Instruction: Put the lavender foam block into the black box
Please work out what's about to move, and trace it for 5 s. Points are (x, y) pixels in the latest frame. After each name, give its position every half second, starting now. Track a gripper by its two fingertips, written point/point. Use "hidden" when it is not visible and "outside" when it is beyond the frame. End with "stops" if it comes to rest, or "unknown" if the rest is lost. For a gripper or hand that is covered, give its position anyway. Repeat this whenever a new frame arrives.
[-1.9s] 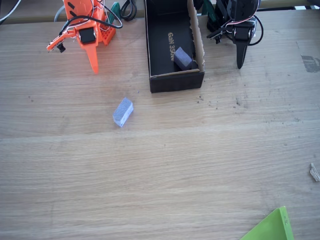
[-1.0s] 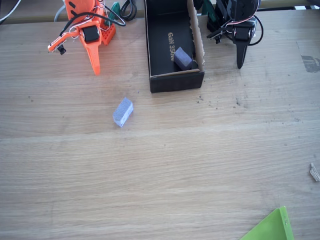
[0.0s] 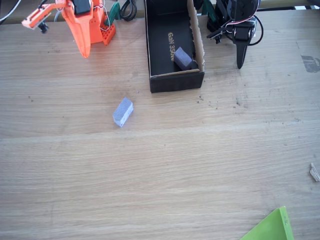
left gripper: (86, 58)/(85, 56) (91, 66)/(90, 65) (98, 66)/(96, 64) (99, 59)/(96, 59) (105, 72)/(103, 71) (109, 79)/(106, 78) (111, 85)/(109, 83) (114, 91)/(111, 89) (122, 99)/(111, 91) (128, 104)/(111, 92) (128, 106)/(111, 93)

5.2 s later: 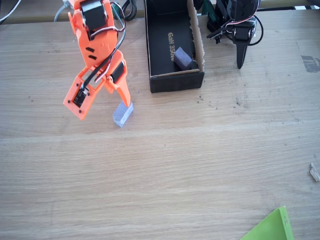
lavender foam block: (123, 112) (123, 112) (123, 112) (123, 112) (122, 112) (122, 111) (127, 75) (133, 39) (142, 40) (151, 42) (160, 43)
left gripper: (128, 106)/(111, 93) (129, 104)/(112, 90) (130, 105)/(113, 92) (130, 111)/(113, 98) (129, 114)/(114, 103) (126, 114)/(115, 106) (132, 77)/(120, 70) (138, 40)/(126, 34) (148, 35)/(137, 32) (158, 30)/(149, 29) (167, 25)/(160, 27)

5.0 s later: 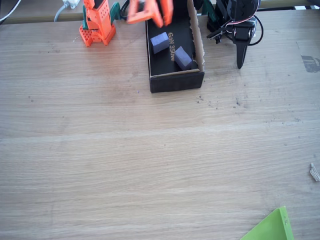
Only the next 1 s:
left gripper: (167, 25)/(160, 27) (134, 48)/(129, 48) (100, 71)/(99, 69)

